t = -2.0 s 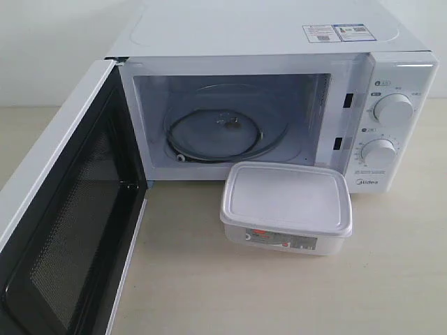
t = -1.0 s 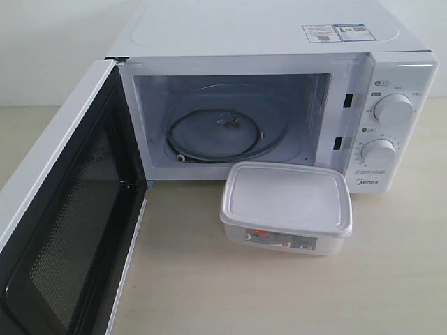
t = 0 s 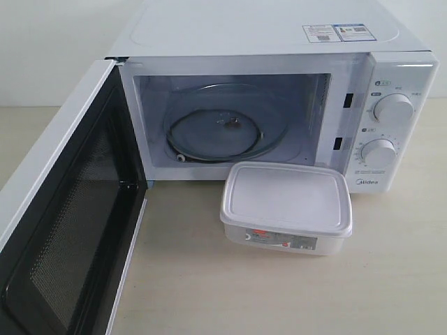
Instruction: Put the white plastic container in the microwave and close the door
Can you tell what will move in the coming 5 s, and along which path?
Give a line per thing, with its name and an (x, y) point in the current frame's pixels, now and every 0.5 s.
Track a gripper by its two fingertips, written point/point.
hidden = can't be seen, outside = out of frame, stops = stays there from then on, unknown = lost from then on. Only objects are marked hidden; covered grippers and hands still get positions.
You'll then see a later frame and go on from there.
robot's right gripper: outside outside outside (369, 183)/(369, 183) (331, 215)/(331, 215) (279, 238)/(279, 238) (268, 250)/(268, 250) (248, 287)/(248, 287) (258, 269)/(258, 269) (291, 247)/(291, 249) (291, 228)/(295, 253)

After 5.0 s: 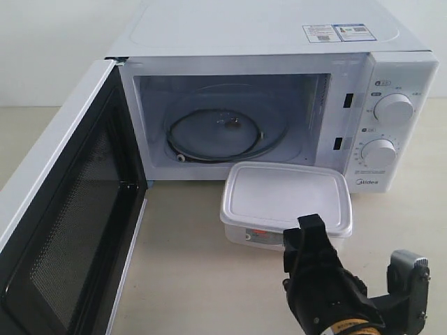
white plastic container: (286, 208) (286, 208) (286, 208) (286, 208) (287, 205) (288, 204) (286, 204) (284, 204) (269, 200) (250, 189) (239, 172)
robot's right gripper: (291, 228)/(295, 253) (300, 215)/(302, 239) (285, 213)/(287, 237) (294, 210)/(296, 235) (295, 206)/(297, 231) (305, 208)/(306, 232) (304, 207)/(305, 232) (303, 220)/(303, 226) (284, 217)/(285, 223) (261, 210)/(262, 215) (257, 197)/(258, 203)

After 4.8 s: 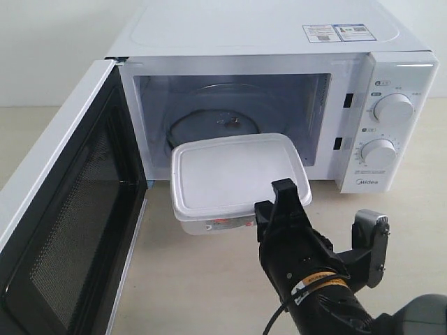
white plastic container: (240, 183) (239, 155) (237, 128) (230, 108) (226, 108) (223, 110) (221, 116) stops
robot's right gripper: (262, 204)/(262, 209) (257, 178)/(257, 183) (255, 141)/(255, 146) (248, 106)/(249, 111) (243, 109)/(244, 114) (239, 108)/(241, 113) (237, 102)/(242, 123) (206, 135)/(206, 135) (222, 133)/(222, 133) (206, 140)/(207, 140) (234, 143)/(234, 143)

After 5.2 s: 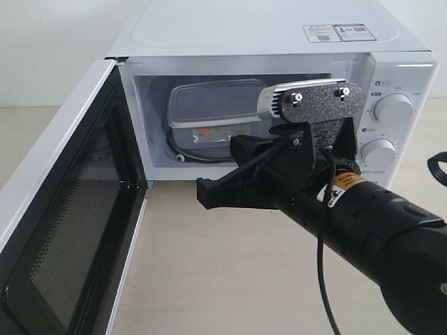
robot's right gripper: (234, 143)/(234, 143) (239, 132)/(239, 132) (281, 98)/(281, 98) (406, 58)/(406, 58) outside outside outside outside stops

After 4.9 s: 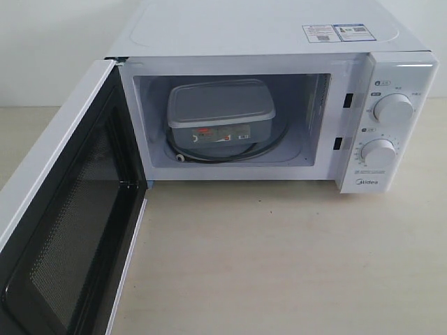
white microwave door: (71, 216) (71, 216) (102, 219) (165, 188) (240, 136) (241, 141) (241, 144) (241, 144) (241, 140) (240, 134) (238, 129)
robot's left gripper: outside outside outside (94, 126)/(95, 126) (105, 102)/(106, 103) (112, 110)/(113, 110) (68, 110)/(70, 110) (31, 120)/(34, 121) (28, 125)/(31, 126) stops
robot's right gripper: outside outside outside outside outside outside outside (318, 98)/(318, 98) (298, 112)/(299, 112) (304, 90)/(304, 90) (329, 91)/(329, 91)

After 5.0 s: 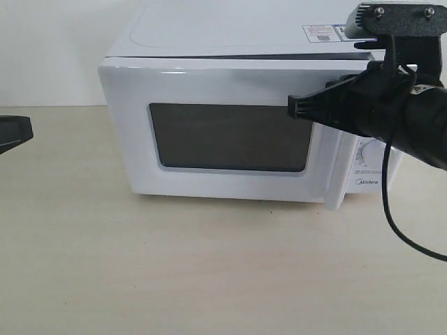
robot's right gripper: (329, 90)/(329, 90) (326, 75)/(326, 75) (314, 100)/(314, 100) (316, 93)/(316, 93) (327, 89)/(327, 89) (316, 73)/(317, 73) (349, 34)/(349, 34) outside outside outside outside

